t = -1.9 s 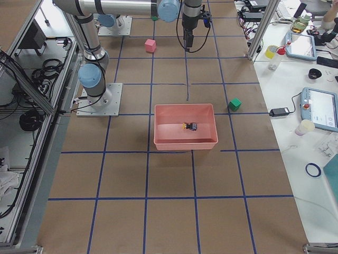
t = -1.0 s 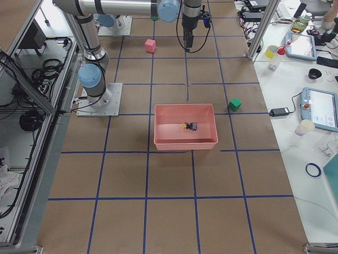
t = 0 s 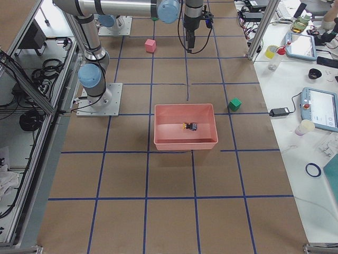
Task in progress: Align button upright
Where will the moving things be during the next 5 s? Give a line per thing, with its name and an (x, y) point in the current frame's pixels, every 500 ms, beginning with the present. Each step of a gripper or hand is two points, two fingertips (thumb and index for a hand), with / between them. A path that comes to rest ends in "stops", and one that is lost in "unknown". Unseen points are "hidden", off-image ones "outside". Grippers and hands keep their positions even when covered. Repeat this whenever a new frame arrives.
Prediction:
yellow-capped black push button: (190, 126) (190, 126) (190, 126) (190, 126) (190, 126) (190, 126) (191, 127) (192, 127) (195, 121) (200, 98) (205, 76)
robot's right gripper: (188, 41)/(189, 52) (192, 49)/(192, 61) (194, 77)/(195, 90) (194, 104)/(195, 118) (190, 114)/(191, 127) (187, 118)/(188, 131) (185, 120)/(185, 133) (184, 125)/(185, 133) (189, 126)/(189, 132) (193, 114)/(193, 120) (199, 79)/(200, 84)

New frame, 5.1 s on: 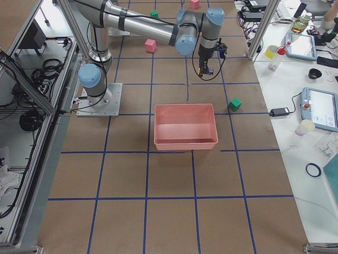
yellow-capped black push button: (206, 71) (204, 63) (201, 54) (199, 51) (197, 52) stops
robot's left gripper: outside outside outside outside outside outside outside outside outside/(187, 6) (188, 17)/(190, 24) (188, 32)/(190, 40)
robot's right gripper: (200, 72)/(201, 77) (201, 56)/(202, 60) (197, 50)/(198, 54) (195, 51)/(195, 55) (194, 51)/(194, 55) (194, 49)/(194, 56) (198, 40)/(198, 49) (197, 37)/(196, 47) (193, 34)/(192, 45) (189, 36)/(189, 46) (190, 38)/(190, 49)

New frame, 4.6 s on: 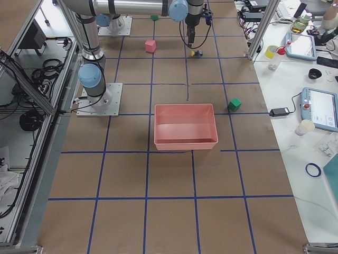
yellow-capped black push button: (196, 53) (196, 53) (196, 53) (196, 53) (196, 53) (196, 53) (197, 50) (198, 46) (200, 42) (194, 44) (188, 47)
robot's left gripper: (189, 19)/(191, 26) (188, 33)/(190, 41) (190, 42)/(192, 50) (191, 49)/(192, 56) (194, 50)/(194, 58) (194, 51)/(194, 57) (194, 52)/(194, 55) (195, 49)/(195, 53) (197, 40)/(198, 44) (188, 38)/(190, 41) (180, 45)/(183, 47)
robot's right gripper: (189, 36)/(189, 46) (190, 38)/(190, 49) (191, 41)/(192, 51) (191, 41)/(192, 50) (191, 42)/(192, 51) (191, 42)/(192, 52) (190, 44)/(191, 53) (191, 42)/(193, 51) (191, 38)/(192, 48) stops

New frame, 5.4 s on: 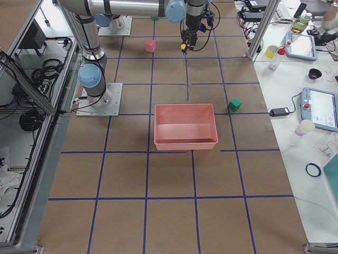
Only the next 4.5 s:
human hand: outside outside outside outside outside outside outside (312, 14)/(307, 11) (312, 18)/(308, 14) (312, 22)/(310, 18)
robot's left gripper: (182, 46)/(186, 48) (184, 47)/(188, 49) (184, 49)/(187, 51) (184, 49)/(187, 51) (184, 45)/(190, 48) (187, 31)/(194, 35) (188, 4)/(192, 8) outside stops

